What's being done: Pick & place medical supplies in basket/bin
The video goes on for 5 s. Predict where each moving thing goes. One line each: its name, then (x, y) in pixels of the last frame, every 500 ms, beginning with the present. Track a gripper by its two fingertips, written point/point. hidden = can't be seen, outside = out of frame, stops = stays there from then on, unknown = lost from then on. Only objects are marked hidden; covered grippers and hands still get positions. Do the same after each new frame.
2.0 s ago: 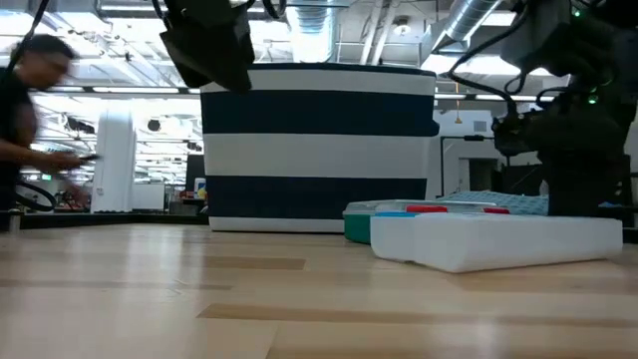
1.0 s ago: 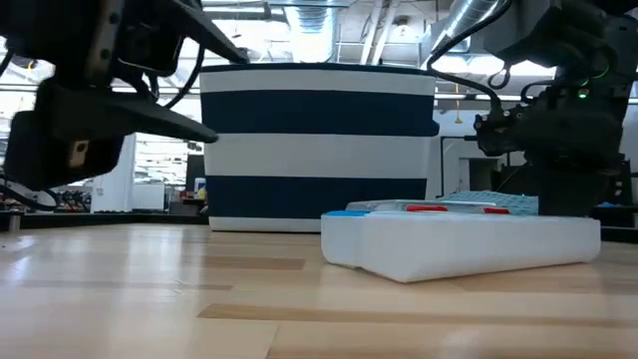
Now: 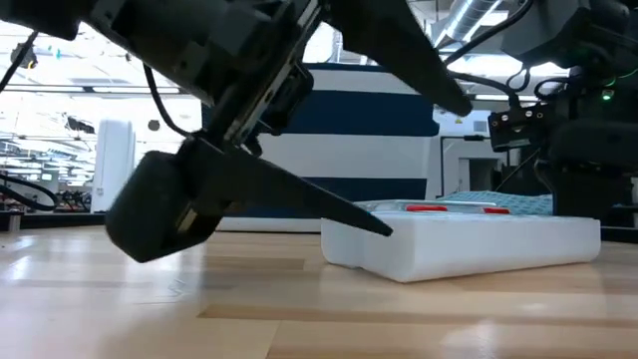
white plastic package with blue top: (460, 244) (460, 244) (460, 244) (460, 244) (460, 244) (460, 244) (421, 224) (405, 206) (413, 187) (393, 192) (385, 167)
robot's left gripper: (391, 234)/(464, 125) (327, 195)/(397, 97) (242, 212)/(293, 139) (290, 264)/(348, 188) (308, 273)/(369, 198) (314, 270)/(374, 194) (309, 286)/(370, 211) (322, 275)/(379, 201) (346, 248)/(379, 202) (359, 236)/(389, 189) (370, 201)/(395, 150)
robot's right gripper: (562, 256)/(562, 256) (561, 256)/(561, 256) (558, 252)/(558, 252) (545, 248)/(545, 248) (524, 241)/(524, 241) (550, 258)/(550, 258) (517, 268)/(517, 268) (497, 264)/(497, 264) (498, 264)/(498, 264) (524, 240)/(524, 240) (571, 172)/(571, 172)

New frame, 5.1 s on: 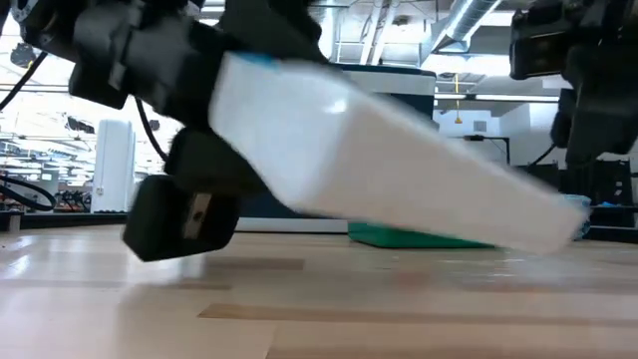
white plastic package with blue top: (384, 161) hidden hidden hidden hidden (290, 46) hidden hidden hidden hidden hidden
robot's left gripper: (363, 190)/(391, 129) outside outside outside outside (280, 53)/(285, 44) (293, 83)/(297, 77) (299, 131)/(301, 124) (297, 137)/(299, 130) (287, 136)/(289, 130) (297, 72)/(302, 62)
robot's right gripper: (574, 166)/(574, 166) (554, 144)/(554, 144) (552, 145)/(552, 145) (475, 157)/(475, 157) (406, 130)/(406, 130) (387, 71)/(387, 71) (400, 35)/(400, 35) (398, 25)/(398, 25) stops

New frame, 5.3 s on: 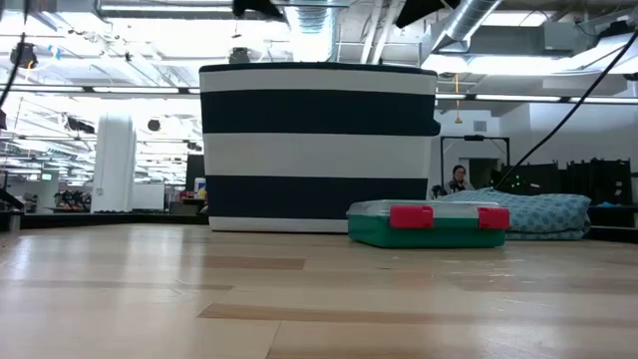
robot's left gripper: (284, 20)/(290, 6) outside outside outside outside outside outside outside outside (262, 9)/outside (259, 30)/(260, 0)
robot's right gripper: (397, 27)/(397, 27) (387, 15)/(387, 15) (383, 11)/(383, 11) (394, 17)/(394, 17) (412, 37)/(412, 37) (418, 45)/(418, 45) (409, 40)/(410, 41) (460, 94)/(472, 102) (463, 149)/(489, 165) (465, 136)/(492, 159) (484, 166)/(511, 176)

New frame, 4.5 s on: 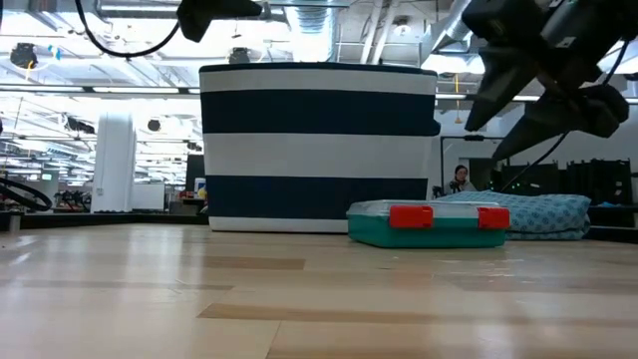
green first aid kit with red latches: (427, 223) (427, 223) (427, 223) (427, 223) (427, 223) (427, 223) (427, 223) (387, 223) (349, 223) (340, 223) (340, 222)
robot's left gripper: (262, 9)/outside (259, 30)/(260, 0) (248, 100)/(251, 81) (249, 127)/(250, 113) (233, 141)/(228, 135) (239, 168)/(235, 164) (241, 170)/(237, 166) (227, 179)/(220, 179) (230, 178)/(223, 181) (214, 200)/(209, 201) (214, 204)/(211, 202)
robot's right gripper: (465, 136)/(492, 159) (484, 166)/(511, 176) (486, 178)/(508, 182) (500, 189)/(505, 188) (505, 196)/(505, 196) (505, 228)/(505, 228) (495, 238)/(495, 238) (476, 247)/(476, 247) (427, 241)/(427, 241) (399, 236)/(399, 236) (427, 205)/(427, 205)

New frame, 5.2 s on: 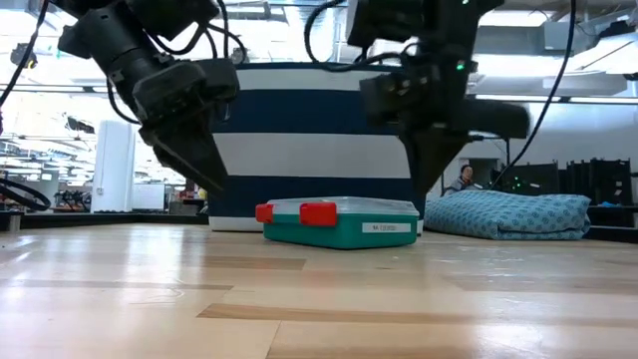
green first aid kit with red latches: (340, 222) (340, 222) (330, 222) (321, 222) (319, 222) (319, 222) (319, 222) (319, 222) (319, 222) (315, 221) (274, 219)
robot's left gripper: (224, 196)/(227, 189) (194, 204)/(204, 195) (190, 206)/(195, 200) (174, 245)/(194, 232) (183, 182)/(205, 162) (184, 124)/(200, 87) (199, 140)/(213, 109) (203, 189)/(219, 152) (225, 222)/(246, 183) (247, 227)/(268, 188) (251, 228)/(274, 191)
robot's right gripper: (421, 196)/(421, 196) (389, 196)/(389, 196) (373, 206)/(373, 206) (380, 237)/(380, 237) (385, 237)/(385, 237) (390, 238)/(390, 238) (390, 236)/(390, 236) (391, 236)/(391, 236) (390, 236)/(390, 236) (378, 235)/(378, 235) (345, 228)/(345, 228)

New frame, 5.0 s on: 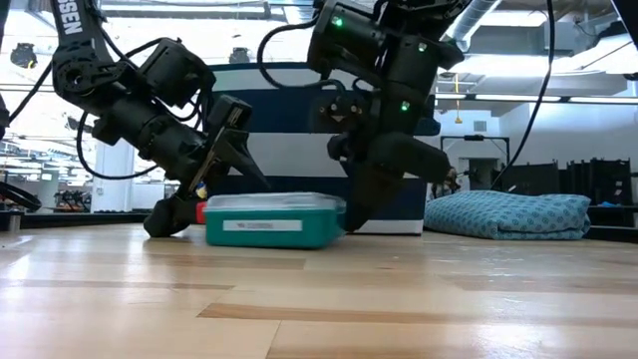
green first aid kit with red latches: (274, 219) (269, 219) (263, 219) (263, 219) (265, 218) (272, 211) (287, 181) (256, 170) (256, 169) (258, 164) (280, 154)
robot's left gripper: (251, 228)/(274, 191) (259, 223)/(281, 187) (258, 222)/(279, 187) (257, 223)/(278, 189) (256, 223)/(277, 188) (260, 208)/(271, 187) (287, 128)/(288, 116) (289, 106)/(289, 105) (287, 115)/(288, 111) (288, 91)/(288, 91) (303, 71)/(303, 71)
robot's right gripper: (345, 228)/(345, 228) (329, 245)/(329, 245) (327, 252)/(327, 252) (329, 257)/(329, 257) (329, 248)/(329, 248) (340, 247)/(340, 247) (356, 249)/(356, 249) (341, 250)/(341, 250) (335, 244)/(335, 244) (335, 220)/(335, 220) (358, 203)/(358, 203)

